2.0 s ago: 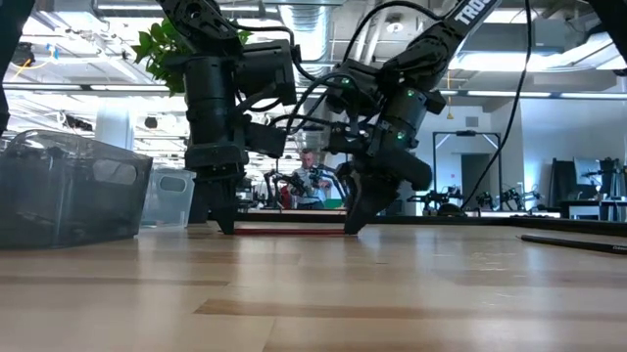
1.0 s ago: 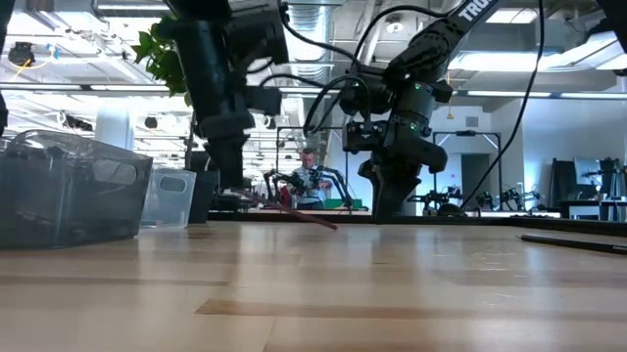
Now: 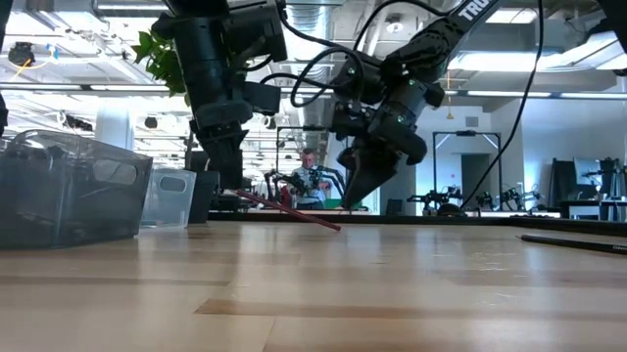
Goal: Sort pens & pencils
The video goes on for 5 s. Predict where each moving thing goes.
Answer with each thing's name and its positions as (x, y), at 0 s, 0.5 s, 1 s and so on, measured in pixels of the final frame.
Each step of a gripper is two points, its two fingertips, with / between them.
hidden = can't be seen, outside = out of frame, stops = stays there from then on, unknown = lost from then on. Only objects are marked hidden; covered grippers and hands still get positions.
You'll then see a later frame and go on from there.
red pencil: (285, 209) (285, 209) (286, 209) (287, 209) (287, 209) (291, 209) (295, 211) (293, 153) (269, 79) (243, 39) (230, 42)
robot's left gripper: (236, 189)/(236, 189) (236, 188)/(236, 188) (236, 188)/(236, 188) (237, 188)/(237, 188) (238, 188)/(238, 188) (246, 186)/(246, 186) (249, 184)/(249, 184) (238, 121)/(238, 121) (223, 97)/(223, 97) (215, 80)/(213, 75) (219, 82)/(218, 76)
robot's right gripper: (345, 204)/(343, 205) (335, 196)/(323, 195) (304, 182)/(296, 175) (292, 215)/(287, 204) (291, 211)/(290, 207) (292, 212)/(291, 209) (294, 213)/(293, 211) (293, 172)/(293, 171) (267, 52)/(268, 52) (227, 27)/(228, 28) (219, 24)/(220, 26)

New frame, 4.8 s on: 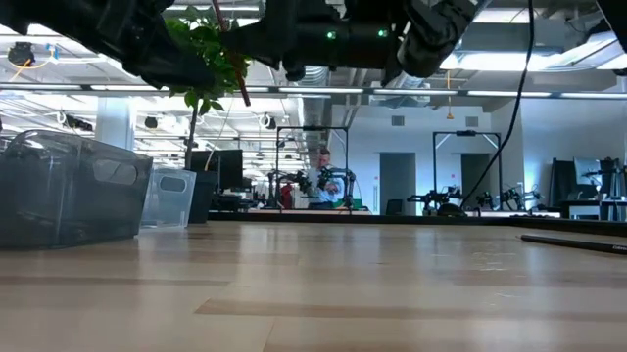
red pencil: (230, 46) (229, 35) (228, 34) (229, 33) (222, 34) (213, 34) (186, 53) (123, 95) (100, 141) hidden hidden
robot's left gripper: (216, 83)/(214, 77) (221, 77)/(219, 69) (241, 64)/(240, 55) (247, 75)/(248, 73) (247, 75)/(247, 75) (244, 72)/(244, 72) (191, 102)/(191, 102) (77, 132)/(77, 132) (29, 156)/(29, 156) (40, 172)/(39, 173) (58, 182)/(53, 185)
robot's right gripper: (221, 34)/(223, 36) (220, 17)/(221, 18) (218, 12)/(220, 13) (218, 12)/(220, 13) (218, 12)/(221, 15) (217, 14)/(221, 18) (216, 41)/(223, 49) (241, 119)/(246, 121) (246, 129)/(252, 132) (248, 133)/(254, 137) (251, 138)/(256, 141)

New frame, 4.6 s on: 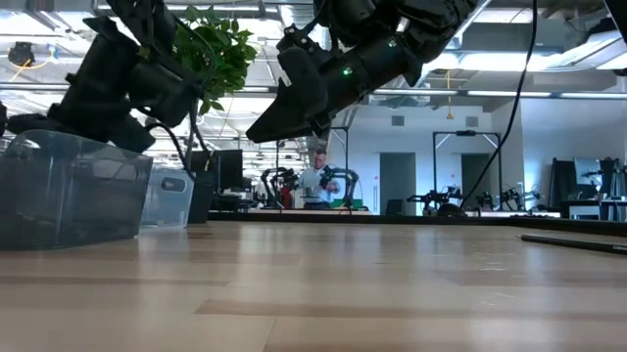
black pencil: (586, 245) (586, 245) (586, 245) (586, 245) (586, 245) (586, 245) (587, 245) (590, 246) (591, 247) (524, 234) (422, 223)
robot's left gripper: (48, 179)/(47, 180) (57, 182)/(53, 185) (104, 161)/(101, 164) (231, 93)/(230, 91) (281, 97)/(279, 94) (315, 118)/(313, 115) (315, 119)/(311, 116) (311, 126)/(307, 123) (307, 133)/(303, 131) (289, 158)/(285, 156) (268, 183)/(263, 181)
robot's right gripper: (249, 134)/(254, 137) (251, 137)/(256, 140) (297, 126)/(301, 129) (415, 120)/(420, 126) (533, 127)/(552, 136) outside outside outside outside outside outside

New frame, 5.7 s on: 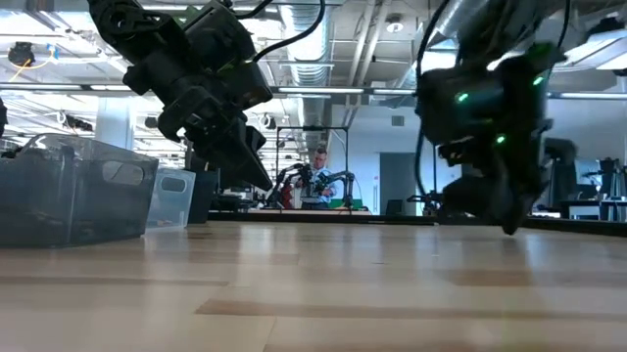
robot's left gripper: (271, 187)/(268, 187) (281, 180)/(278, 181) (294, 169)/(293, 170) (296, 164)/(297, 165) (290, 159)/(291, 162) (290, 160)/(291, 163) (308, 139)/(309, 140) (313, 158)/(314, 158) (325, 163)/(326, 163) stops
robot's right gripper: (511, 234)/(511, 234) (445, 192)/(446, 192) (445, 166)/(447, 166) (436, 165)/(446, 162) (413, 145)/(424, 142) (410, 141)/(422, 138) (411, 164)/(420, 162) (416, 191)/(420, 190) (428, 204)/(432, 202) (430, 206)/(435, 204) (428, 224)/(432, 222)

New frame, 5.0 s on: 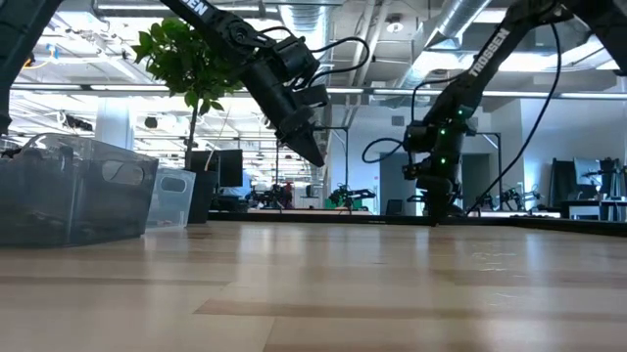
black pencil: (397, 223) (397, 223) (395, 223) (395, 223) (393, 223) (373, 225) (328, 222) (318, 221) stops
robot's left gripper: (321, 165)/(322, 165) (316, 166)/(317, 167) (314, 167)/(315, 168) (309, 170)/(310, 171) (307, 171)/(308, 172) (304, 174)/(304, 175) (287, 218)/(286, 218) (284, 220)/(283, 221) (291, 209)/(290, 209) (290, 209)/(289, 210) (294, 203)/(293, 204)
robot's right gripper: (428, 224)/(432, 222) (429, 226)/(431, 224) (428, 225)/(429, 224) (428, 226)/(428, 225) (429, 228)/(430, 228) (418, 230)/(418, 230) (376, 235)/(376, 235) stops

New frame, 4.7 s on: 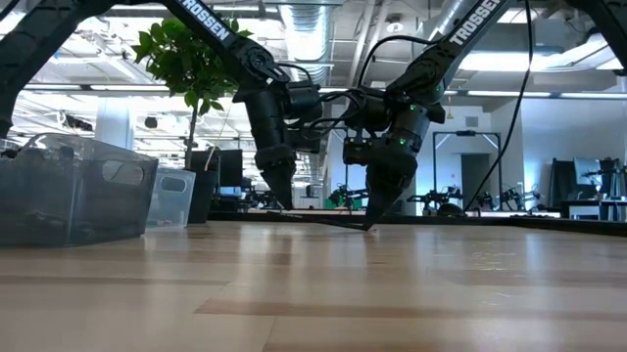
black pencil: (317, 221) (317, 221) (317, 221) (317, 221) (316, 221) (315, 221) (315, 221) (312, 221) (300, 164) (220, 137) (168, 139)
robot's left gripper: (289, 209)/(288, 210) (300, 195)/(299, 196) (285, 201)/(280, 198) (279, 204)/(277, 203) (279, 214)/(275, 213) (275, 227)/(272, 229) (273, 228)/(272, 228) (272, 224)/(272, 224) (258, 170)/(258, 170) (176, 136)/(176, 136) (96, 150)/(96, 150)
robot's right gripper: (373, 238)/(373, 238) (373, 238)/(373, 238) (373, 238)/(373, 238) (372, 238)/(372, 238) (372, 238)/(372, 238) (370, 237)/(370, 237) (365, 235)/(364, 235) (367, 218)/(366, 218) (401, 228)/(398, 227) (408, 234)/(409, 234) (391, 227)/(396, 228)

